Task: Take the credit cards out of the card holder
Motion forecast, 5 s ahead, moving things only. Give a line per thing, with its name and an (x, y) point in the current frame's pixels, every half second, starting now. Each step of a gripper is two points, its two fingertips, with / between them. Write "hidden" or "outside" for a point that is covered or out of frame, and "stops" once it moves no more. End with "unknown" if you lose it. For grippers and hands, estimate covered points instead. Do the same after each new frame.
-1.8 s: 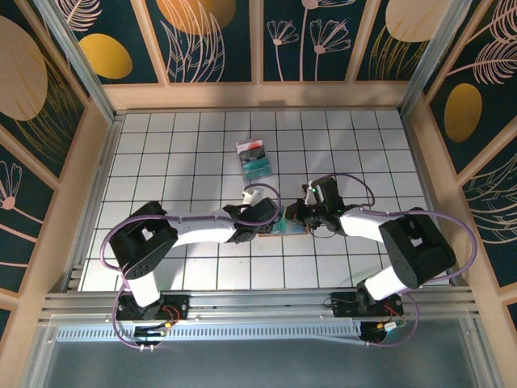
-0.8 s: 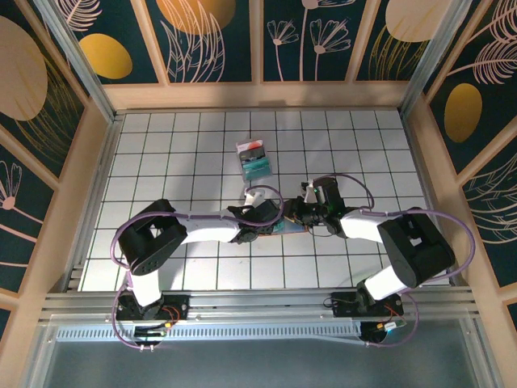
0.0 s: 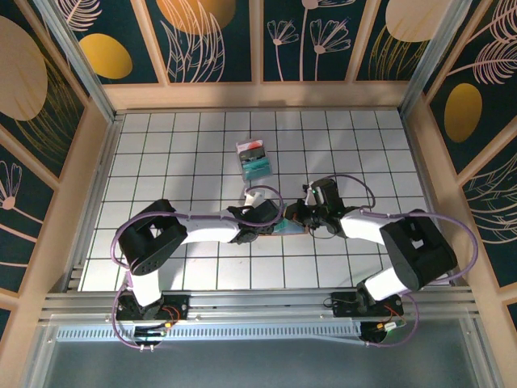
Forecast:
first teal credit card: (278, 217) (294, 208) (296, 192) (287, 175) (281, 172) (282, 173) (275, 163) (266, 157) (261, 159) (259, 163) (257, 167)
robot's left gripper: (241, 212)/(269, 215) (239, 211)/(267, 214) (238, 184)/(266, 182) (257, 172)/(276, 173) (269, 170)/(278, 171) (278, 173)/(279, 173) (269, 163)/(270, 163) (260, 151)/(260, 151) (258, 155)/(258, 155) (255, 156)/(255, 157) (255, 160)/(255, 161)
robot's right gripper: (284, 212)/(284, 212) (296, 204)/(297, 204) (299, 188)/(299, 188) (293, 173)/(293, 173) (288, 171)/(288, 171) (288, 171)/(288, 171) (292, 173)/(298, 171) (303, 176)/(314, 177) (308, 178)/(320, 180) stops

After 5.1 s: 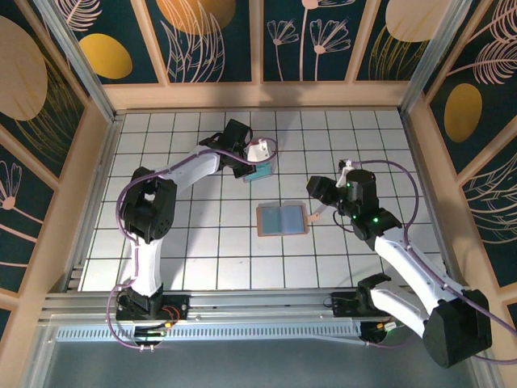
robot's left gripper: (255, 161)/(255, 161) (256, 162)/(256, 162) (256, 157)/(257, 161) (254, 139)/(260, 149) (219, 125)/(245, 141) (179, 148)/(210, 143) (183, 148)/(212, 139) (185, 143)/(215, 135) (185, 147)/(214, 139) (180, 149)/(209, 141) (178, 148)/(208, 140)
robot's right gripper: (310, 178)/(322, 180) (309, 178)/(322, 180) (309, 178)/(321, 180) (309, 179)/(322, 182) (298, 191)/(312, 193) (272, 208)/(286, 207) (257, 220)/(277, 215) (258, 225)/(276, 219) (260, 223)/(273, 220) (261, 221)/(271, 218) (262, 221)/(277, 217)

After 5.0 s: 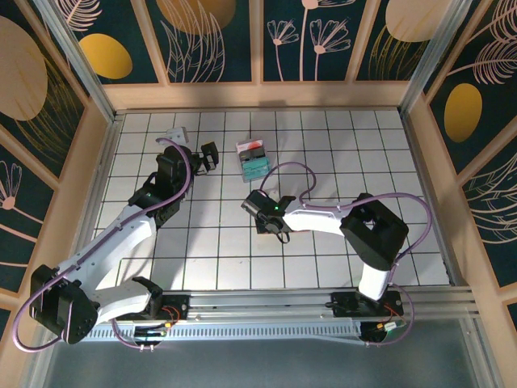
pink card holder: (283, 219) (285, 218) (286, 218) (285, 218) (287, 216) (291, 215) (293, 214) stops
robot's left gripper: (178, 148)/(208, 140) (177, 149)/(207, 141) (177, 150)/(207, 142) (178, 151)/(208, 143) (196, 158)/(226, 156) (216, 179)/(245, 179) (234, 191)/(263, 195) (247, 195)/(275, 201) (245, 199)/(272, 205) stops
robot's right gripper: (262, 221)/(277, 217) (264, 218)/(280, 213) (263, 218)/(278, 214) (264, 220)/(279, 217) (270, 216)/(281, 214) (280, 213)/(289, 212) (286, 210)/(291, 210) (286, 210)/(291, 211) (286, 210)/(292, 210) (295, 206)/(306, 207) (304, 207)/(314, 208)

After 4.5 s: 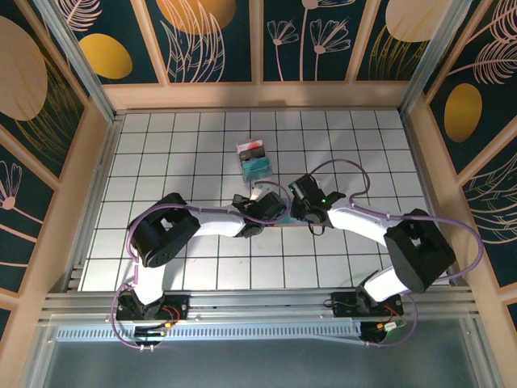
robot's left gripper: (245, 198)/(271, 204) (245, 198)/(271, 204) (253, 192)/(280, 198) (272, 192)/(298, 200) (261, 191)/(288, 197) (240, 197)/(267, 201) (244, 199)/(271, 203) (244, 203)/(271, 207) stops
robot's right gripper: (296, 206)/(307, 207) (304, 206)/(314, 208) (309, 199)/(319, 202) (326, 190)/(336, 194) (331, 191)/(340, 195) (306, 196)/(314, 198) (288, 203)/(295, 205) (286, 206)/(293, 208) stops

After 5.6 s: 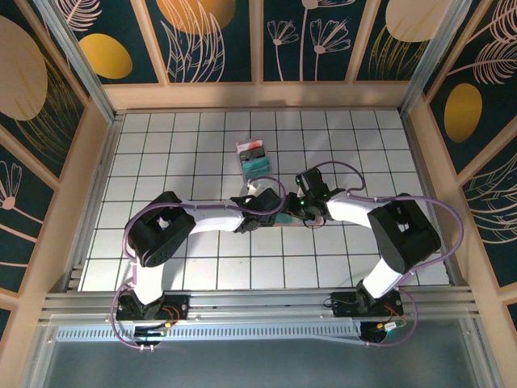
robot's left gripper: (243, 204)/(270, 208) (243, 204)/(270, 208) (243, 204)/(270, 208) (243, 204)/(270, 208) (243, 204)/(270, 208) (243, 203)/(270, 208) (248, 201)/(275, 205) (253, 201)/(280, 205) stops
robot's right gripper: (280, 206)/(289, 207) (281, 200)/(287, 201) (285, 205)/(290, 207) (288, 207)/(289, 207) (293, 205)/(293, 205) stops

